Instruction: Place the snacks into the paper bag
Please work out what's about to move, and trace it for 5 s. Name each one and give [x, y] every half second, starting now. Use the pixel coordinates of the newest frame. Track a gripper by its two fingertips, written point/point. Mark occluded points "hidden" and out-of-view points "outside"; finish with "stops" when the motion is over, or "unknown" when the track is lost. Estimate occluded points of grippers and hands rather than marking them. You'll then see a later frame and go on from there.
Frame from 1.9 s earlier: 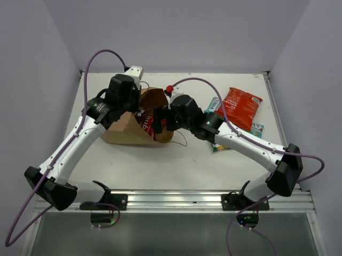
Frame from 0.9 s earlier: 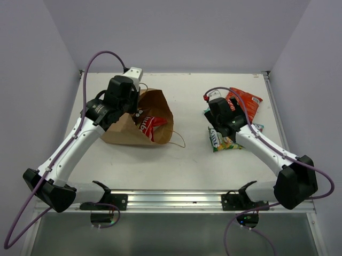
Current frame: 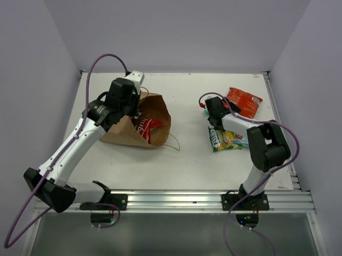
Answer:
brown paper bag: [136, 122] [136, 122] [135, 122] [135, 121] [134, 119] [134, 119] [132, 120] [129, 122] [129, 122] [128, 122] [128, 119]
orange and cream chip bag: [239, 109] [239, 108] [231, 100] [219, 88] [199, 95] [183, 107] [178, 113] [174, 117] [174, 114] [174, 109] [172, 109]
robot's right gripper: [230, 123]/[240, 110] [234, 117]/[237, 112] [235, 105]/[236, 105] [231, 89]/[231, 89] [214, 106]/[214, 106] [200, 114]/[201, 113] [194, 119]/[194, 119] [188, 125]/[188, 124] [186, 117]/[187, 117] [188, 110]/[188, 110] [179, 111]/[179, 111]

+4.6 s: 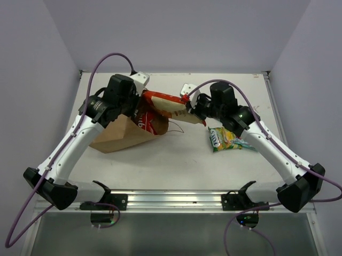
brown paper bag: [128, 122] [128, 119] [128, 116] [128, 117] [127, 120] [125, 126] [124, 133] [128, 132] [133, 126] stops
orange and cream chip bag: [174, 108] [171, 110] [168, 112] [167, 111] [166, 108] [164, 107] [161, 111] [164, 115] [169, 118] [170, 121] [170, 121]
robot's left gripper: [134, 107]/[134, 107] [134, 100]/[134, 100] [131, 97]/[131, 97] [135, 102]/[135, 102] [134, 105]/[134, 105] [136, 110]/[136, 110] [142, 113]/[142, 113] [144, 112]/[144, 112] [153, 107]/[153, 107] [152, 113]/[152, 113] [145, 110]/[145, 110]
robot's right gripper: [187, 108]/[187, 108] [176, 113]/[176, 113] [177, 115]/[177, 115] [177, 111]/[177, 111] [173, 106]/[173, 106] [174, 104]/[174, 103] [167, 108]/[167, 108] [170, 111]/[170, 111] [181, 125]/[181, 125] [175, 124]/[175, 124] [177, 123]/[177, 123]

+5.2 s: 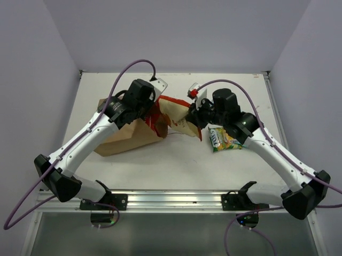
brown paper bag: [130, 125] [131, 122] [134, 121] [139, 122] [140, 124] [137, 127] [151, 112] [150, 114] [146, 112] [141, 117] [146, 120]
orange and cream chip bag: [177, 116] [209, 110] [206, 120] [203, 131] stops
robot's left gripper: [141, 107]/[141, 107] [142, 102]/[142, 102] [139, 99]/[140, 99] [139, 99]/[139, 99] [139, 101]/[139, 101] [131, 105]/[131, 105] [129, 107]/[129, 107] [127, 114]/[130, 115] [123, 112]/[123, 112] [118, 106]/[118, 106] [120, 103]/[120, 103]
robot's right gripper: [187, 118]/[187, 118] [213, 111]/[214, 111] [203, 133]/[205, 130] [182, 128]/[191, 116] [167, 124]/[176, 114] [162, 118]/[162, 117] [158, 90]/[158, 90] [154, 88]/[155, 88] [147, 87]/[147, 87] [154, 99]/[154, 99] [162, 101]/[168, 98]

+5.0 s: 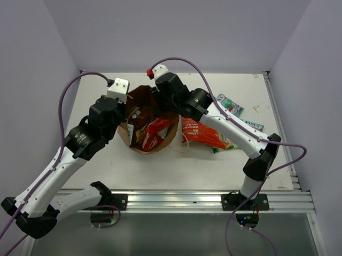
brown paper bag: [146, 121] [150, 121] [152, 117] [151, 115] [152, 115] [152, 114] [152, 115] [152, 115] [152, 115] [152, 116] [152, 118]
orange and cream chip bag: [204, 130] [204, 130] [204, 130] [204, 130] [204, 130] [203, 128] [203, 125] [209, 103] [199, 92] [182, 95] [177, 107]
robot's left gripper: [121, 103]/[121, 103] [126, 101]/[126, 101] [128, 98]/[128, 99] stops
robot's right gripper: [161, 102]/[169, 97] [168, 103]/[187, 87] [196, 135]/[212, 119] [201, 154]/[212, 137] [198, 145]/[207, 131] [204, 135]/[204, 135] [211, 125]/[212, 125] [227, 105]/[228, 105] [224, 95]/[225, 94] [207, 97]/[207, 96] [199, 109]/[199, 109]

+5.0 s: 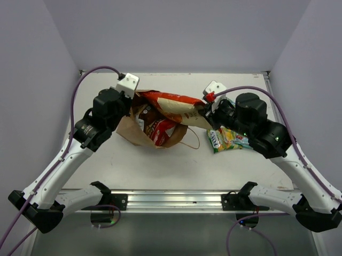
brown paper bag: [152, 118] [150, 119] [151, 119] [152, 119] [152, 126] [148, 128] [149, 128] [146, 127] [143, 125] [143, 122] [143, 118]
orange and cream chip bag: [176, 108] [178, 107] [175, 108] [172, 106] [168, 113] [162, 118] [162, 121] [160, 120] [156, 117] [155, 116] [154, 114]
robot's left gripper: [127, 96]/[127, 96] [128, 96]/[128, 96] [133, 97]/[133, 97] [139, 100]/[139, 100] [144, 99]/[144, 99] [145, 98]/[145, 98] [143, 96]/[143, 96] [146, 97]/[146, 97] [145, 97]/[145, 97] [136, 94]/[136, 94] [132, 89]/[132, 89]
robot's right gripper: [199, 110]/[200, 110] [202, 106]/[202, 106] [194, 106]/[194, 106] [189, 102]/[190, 102] [175, 112]/[175, 111] [165, 119]/[165, 119] [169, 121]/[169, 120] [164, 121]/[165, 120] [161, 120]/[161, 120] [159, 120]/[165, 117] [171, 117]/[191, 108]

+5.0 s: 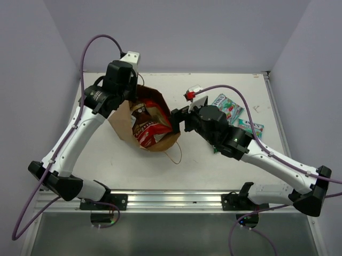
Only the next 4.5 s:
green and yellow candy packet: [224, 139] [224, 139] [224, 139] [224, 139] [223, 140] [211, 131] [194, 116] [174, 108] [158, 121] [154, 130]
robot's left gripper: [133, 90]/[133, 90] [128, 83]/[128, 83] [124, 87]/[124, 87] [122, 91]/[122, 91] [122, 92]/[122, 92] [120, 93]/[120, 93] [122, 93]/[122, 93] [125, 93]/[125, 93] stops
robot's right gripper: [169, 118]/[188, 108] [203, 131]/[223, 128] [205, 149]/[222, 144] [207, 146]/[223, 141] [215, 144]/[216, 144] [202, 139]/[202, 139] [196, 120]/[196, 120] [167, 105]/[167, 105] [142, 120]/[142, 120] [156, 130]/[157, 130]

